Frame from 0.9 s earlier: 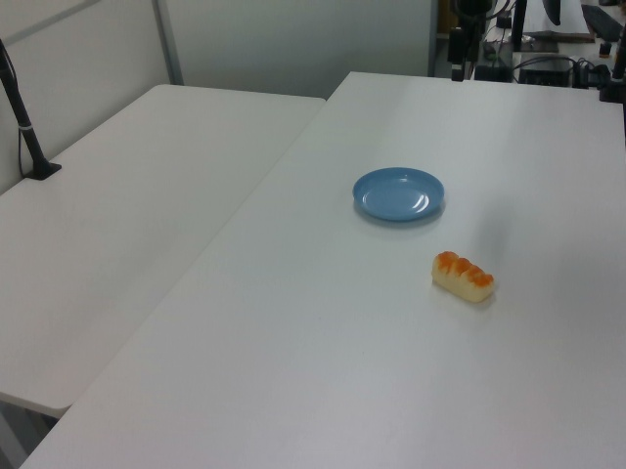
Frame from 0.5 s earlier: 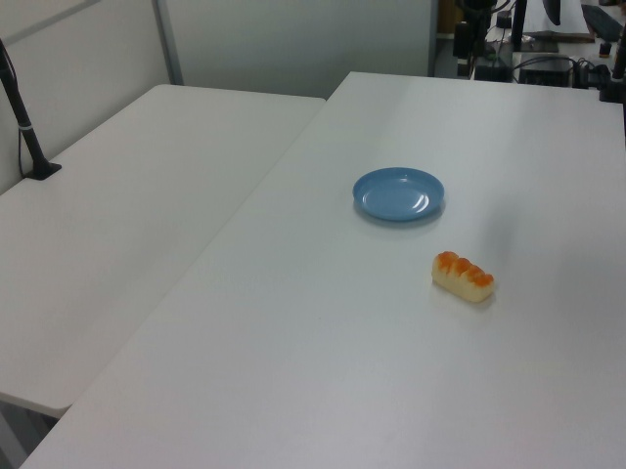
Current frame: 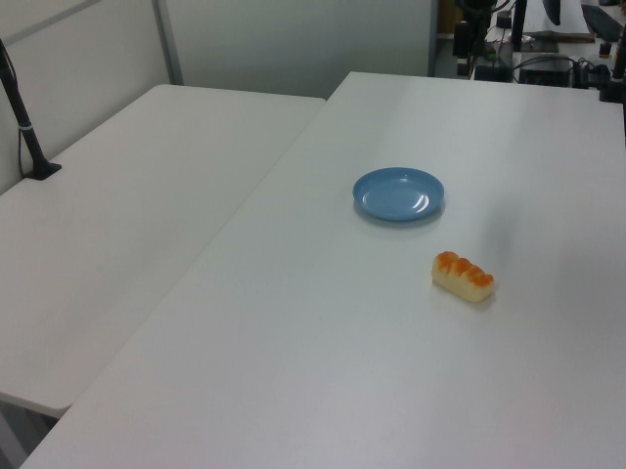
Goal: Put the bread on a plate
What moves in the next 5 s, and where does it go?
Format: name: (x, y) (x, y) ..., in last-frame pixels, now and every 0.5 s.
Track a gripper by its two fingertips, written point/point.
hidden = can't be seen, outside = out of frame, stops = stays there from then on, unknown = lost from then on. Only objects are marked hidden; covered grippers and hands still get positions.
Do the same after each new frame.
bread roll with orange top: (463, 277) (463, 277) (463, 277) (463, 277) (463, 277) (466, 277) (467, 275) (467, 275) (466, 273) (464, 265) (452, 231)
gripper: (477, 58)/(463, 77) (470, 68)/(459, 88) (455, 138)/(436, 157) (440, 219)/(416, 243) (462, 271)/(441, 301) (467, 274)/(446, 304) (472, 251)/(449, 280) (481, 243)/(458, 273) (477, 264)/(455, 292) (469, 280)/(462, 289) (448, 237)/(445, 242)

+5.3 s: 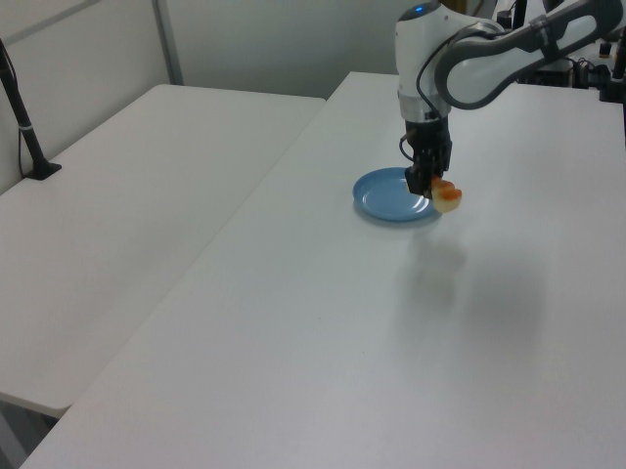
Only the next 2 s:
bread roll with orange top: (436, 190) (420, 179) (410, 185) stops
gripper: (435, 200)/(430, 205) (420, 181)/(413, 186) (410, 193)/(403, 198) (414, 186)/(394, 200) (410, 146)/(384, 162)

